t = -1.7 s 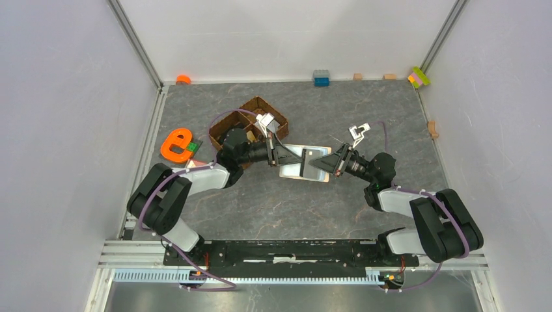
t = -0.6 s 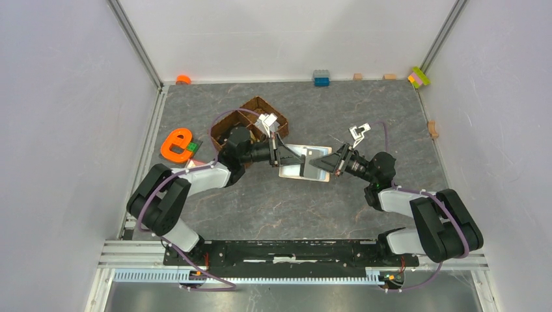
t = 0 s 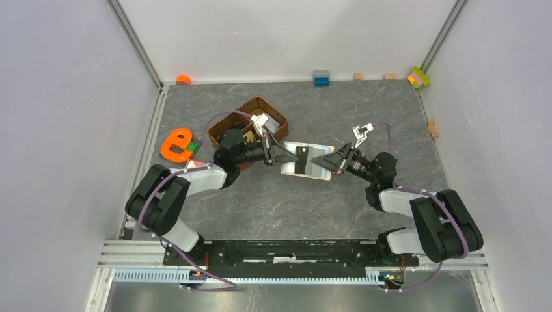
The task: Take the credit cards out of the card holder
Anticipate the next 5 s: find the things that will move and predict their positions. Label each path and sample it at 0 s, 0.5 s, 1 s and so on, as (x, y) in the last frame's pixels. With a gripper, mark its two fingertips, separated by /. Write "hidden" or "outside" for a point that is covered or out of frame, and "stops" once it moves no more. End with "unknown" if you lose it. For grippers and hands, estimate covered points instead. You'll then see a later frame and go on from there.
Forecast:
tan card holder with clear sleeves: (307, 160) (308, 161) (307, 162) (318, 157) stops
first black credit card: (301, 160) (302, 160) (302, 161) (289, 153) hidden hidden hidden hidden hidden (230, 133) (230, 133)
second black credit card: (317, 162) (318, 163) (318, 163) (326, 160) (329, 159) (329, 160) (330, 160) (330, 159) (330, 159) (330, 160) (327, 162)
robot's left gripper: (298, 157)/(298, 157) (298, 158)/(299, 158) (302, 161)/(302, 161) (284, 151)/(284, 151) (268, 131)/(268, 131) (242, 124)/(242, 124) (232, 115)/(232, 115) (235, 121)/(235, 121) (227, 107)/(242, 122) (248, 127)/(273, 128) (271, 164)/(291, 164)
robot's right gripper: (312, 159)/(312, 160) (312, 160)/(312, 160) (312, 160)/(312, 160) (324, 156)/(324, 156) (327, 156)/(327, 156) (327, 157)/(327, 157) (327, 157)/(327, 157) (327, 156)/(327, 156) (327, 156)/(327, 156) (327, 157)/(327, 157) (323, 160)/(324, 160)

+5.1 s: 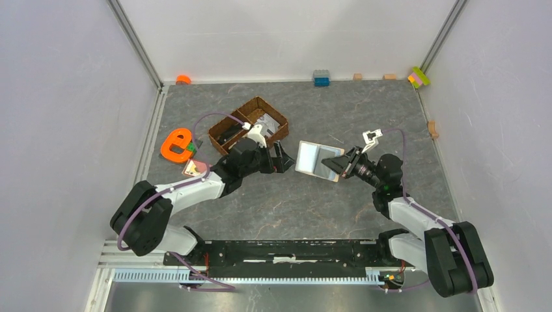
tan card holder with clear sleeves: (319, 161) (313, 163) (308, 165) (301, 165) (293, 163) (294, 164) (294, 164) (293, 165) (293, 166) (295, 167) (298, 168)
second black credit card: (325, 163) (319, 165) (316, 166) (309, 166) (300, 164) (301, 165) stops
robot's left gripper: (276, 161)/(294, 161) (288, 158)/(301, 162) (295, 158)/(302, 160) (294, 159)/(294, 159) (285, 157)/(285, 157) (287, 159)/(287, 159) (286, 157)/(286, 157) (286, 159)/(286, 159) (289, 160)/(289, 160) stops
robot's right gripper: (323, 160)/(323, 160) (317, 163)/(318, 163) (313, 164)/(313, 163) (311, 165)/(313, 164) (312, 165)/(314, 164) (311, 167)/(312, 166) (310, 167)/(310, 167) (309, 168)/(309, 168) (306, 169)/(307, 169) stops

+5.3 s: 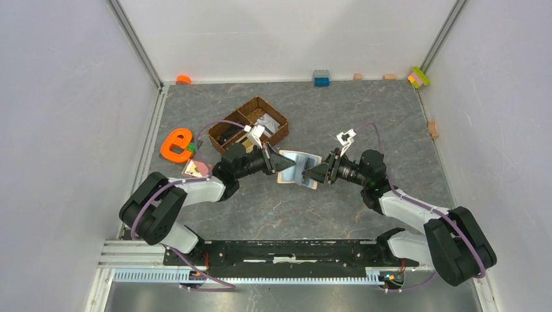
robot's left gripper: (295, 162)/(295, 162) (300, 164)/(300, 164) (304, 164)/(304, 164) (303, 164)/(303, 164) (302, 165)/(307, 164) (304, 166)/(312, 167) (305, 167)/(307, 167) (304, 165)/(304, 165) (302, 164)/(302, 164) stops

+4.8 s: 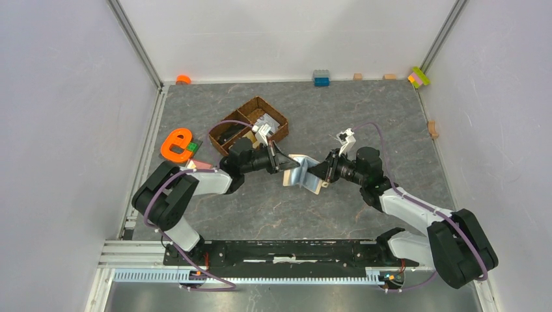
robot's left gripper: (299, 164)/(299, 164) (296, 168)/(305, 167) (301, 170)/(315, 174) (293, 168)/(298, 169) (293, 166)/(294, 166) (292, 164)/(297, 164) (291, 167)/(291, 167) (286, 164)/(286, 164) (283, 165)/(283, 165) (286, 160)/(286, 160) (289, 159)/(289, 159)
robot's right gripper: (309, 169)/(309, 169) (309, 170)/(310, 170) (310, 170)/(310, 170) (310, 170)/(310, 170) (308, 168)/(309, 168) (309, 168)/(309, 168) (307, 170)/(309, 169) (312, 159)/(321, 156) (315, 158)/(323, 154) (303, 169)/(306, 166) (301, 171)/(304, 169)

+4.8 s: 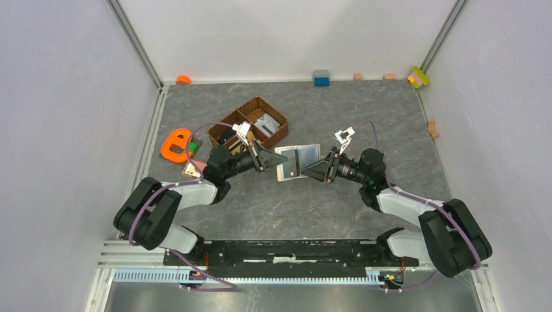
tan card holder with clear sleeves: (298, 163) (303, 165) (304, 165) (303, 165) (296, 163) (293, 168) (295, 176) stops
second black credit card: (292, 164) (294, 166) (296, 166) (299, 165) (304, 163) (317, 156) (317, 158) (316, 158) (312, 160) (302, 165) (295, 166)
robot's left gripper: (287, 158)/(287, 158) (291, 161)/(291, 161) (293, 160)/(293, 160) (293, 160)/(293, 160) (290, 158)/(290, 158) (287, 163)/(287, 163) (283, 172)/(284, 172) (272, 166)/(283, 162) (274, 159)/(284, 159) (292, 166)/(295, 167) (296, 166)/(296, 166)
robot's right gripper: (302, 171)/(304, 169) (301, 171)/(303, 169) (301, 170)/(302, 169) (305, 168)/(305, 168) (310, 165)/(310, 165) (323, 159)/(323, 159) (323, 161)/(323, 161) (323, 161)/(323, 161) (315, 165)/(315, 165) (305, 169)/(305, 169) (303, 171)/(303, 169)

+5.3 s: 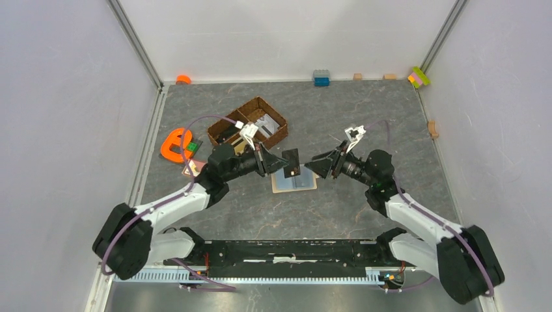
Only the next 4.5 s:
second black credit card: (291, 163) hidden hidden hidden hidden (228, 133) stops
robot's left gripper: (289, 161)/(289, 161) (246, 118)/(246, 118) (231, 121)/(231, 121) (229, 127)/(229, 127) (232, 119)/(237, 126) (273, 129)/(286, 138) (265, 175)/(280, 179) (271, 174)/(285, 173) (275, 179)/(285, 178) (278, 181)/(279, 181)
robot's right gripper: (306, 163)/(312, 158) (323, 153)/(337, 150) (320, 156)/(334, 152) (319, 156)/(332, 152) (320, 158)/(334, 154) (319, 167)/(336, 167) (313, 171)/(328, 170) (321, 169)/(321, 169) stops

